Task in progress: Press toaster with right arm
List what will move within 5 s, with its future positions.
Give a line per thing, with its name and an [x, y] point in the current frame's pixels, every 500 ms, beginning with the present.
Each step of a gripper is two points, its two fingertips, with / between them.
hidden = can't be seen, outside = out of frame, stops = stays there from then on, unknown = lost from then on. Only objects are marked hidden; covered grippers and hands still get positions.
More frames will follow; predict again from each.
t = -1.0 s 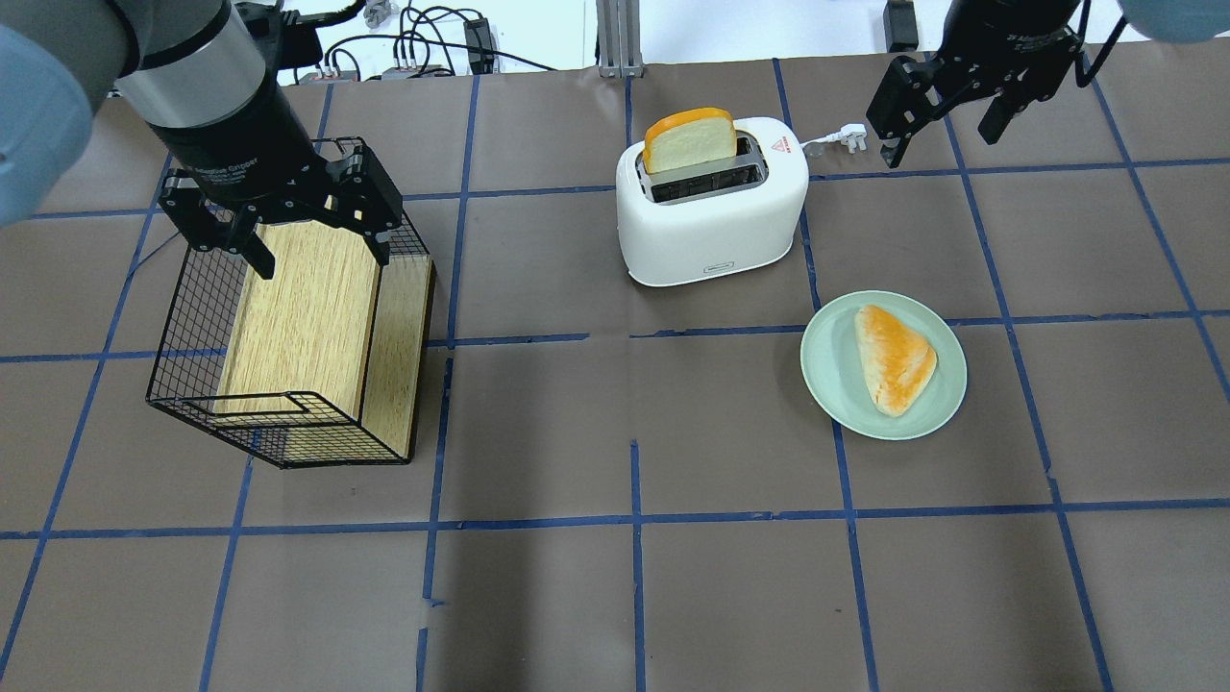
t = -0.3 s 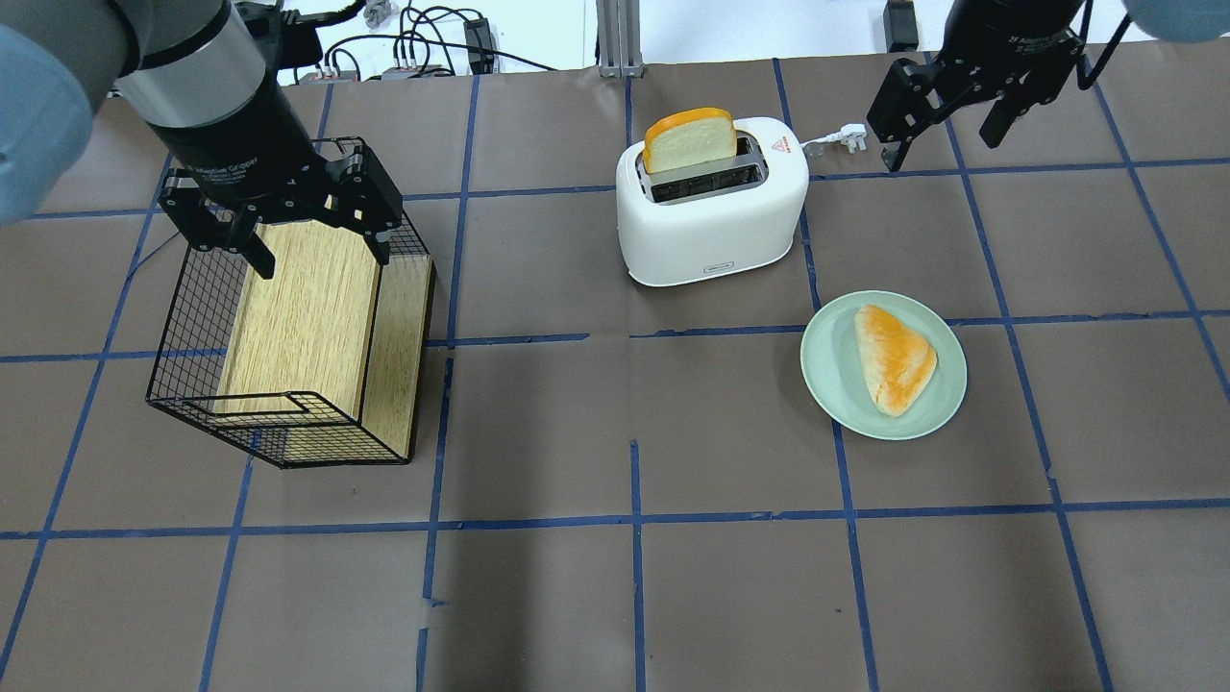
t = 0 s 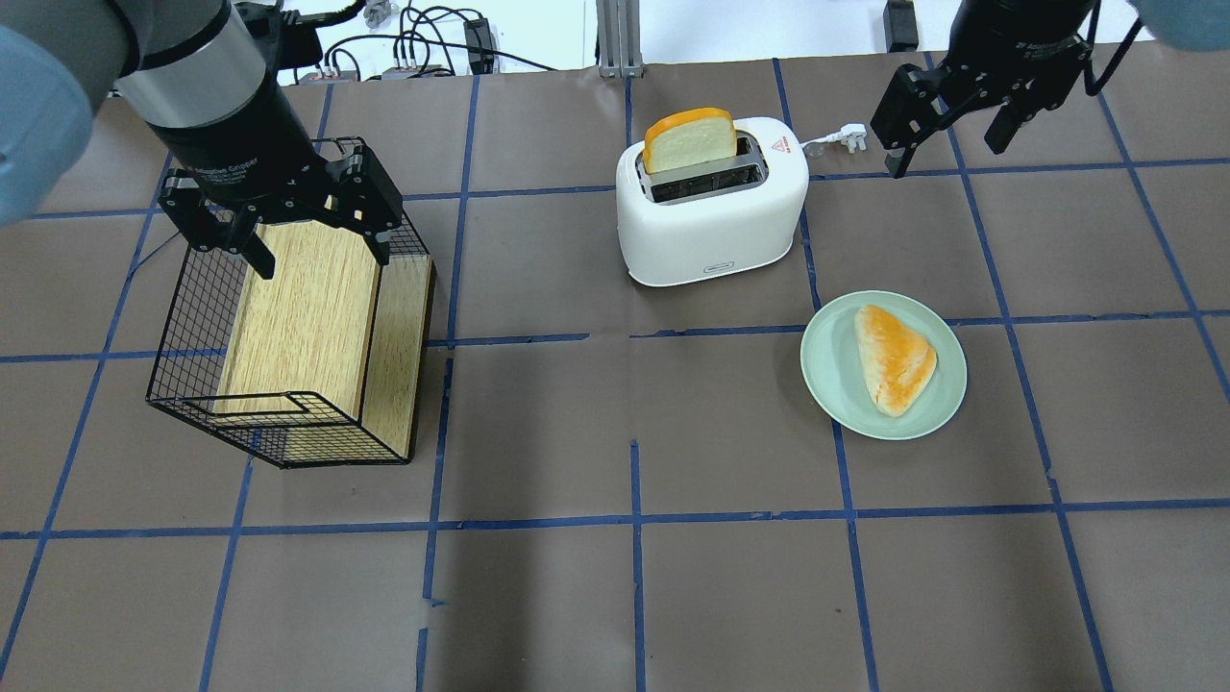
right gripper: [896, 175]/[996, 150] [902, 185]/[1005, 160] [905, 175]/[985, 156] [904, 153]/[945, 145] [898, 134]/[906, 134] [855, 131]/[863, 133] [831, 137]/[839, 139] [820, 147]/[829, 149] [808, 159]/[816, 160] [802, 169]/[810, 171] [803, 177]/[811, 179]

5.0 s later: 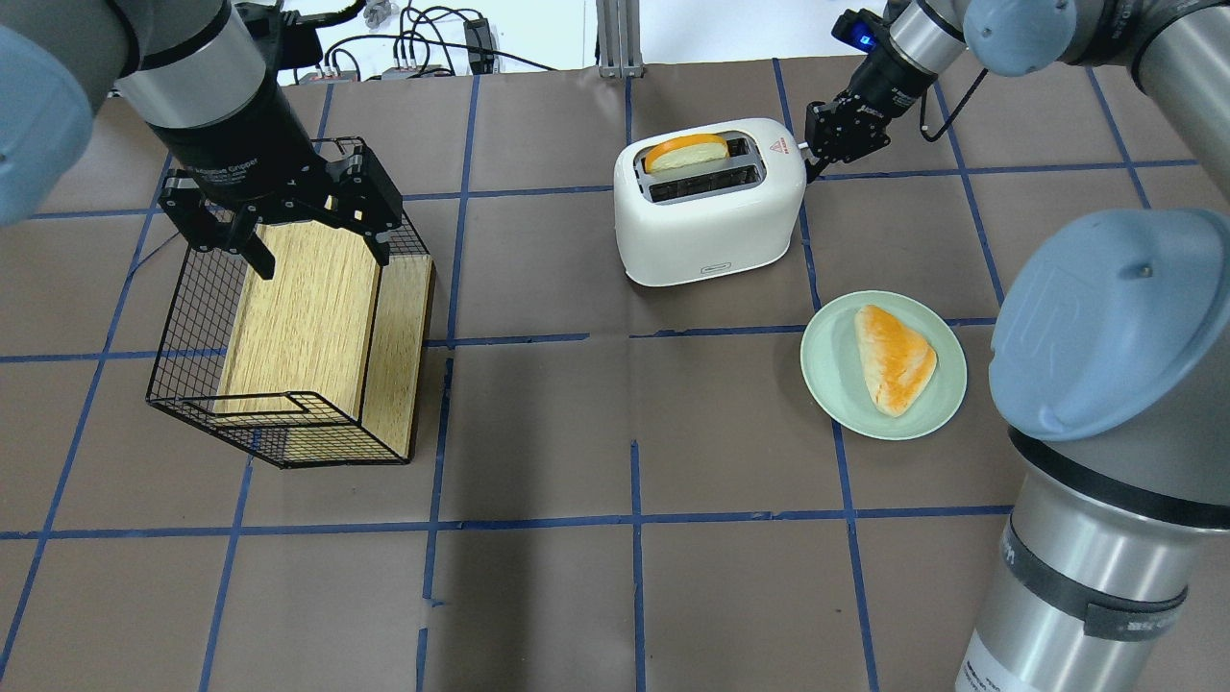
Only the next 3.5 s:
right gripper: [803, 177]/[811, 179] [809, 170]/[820, 172] [844, 119]/[874, 118] [880, 60]/[963, 38] [900, 104]/[997, 79] [906, 180]/[1010, 157] [909, 203]/[1017, 183] [912, 205]/[1022, 188]

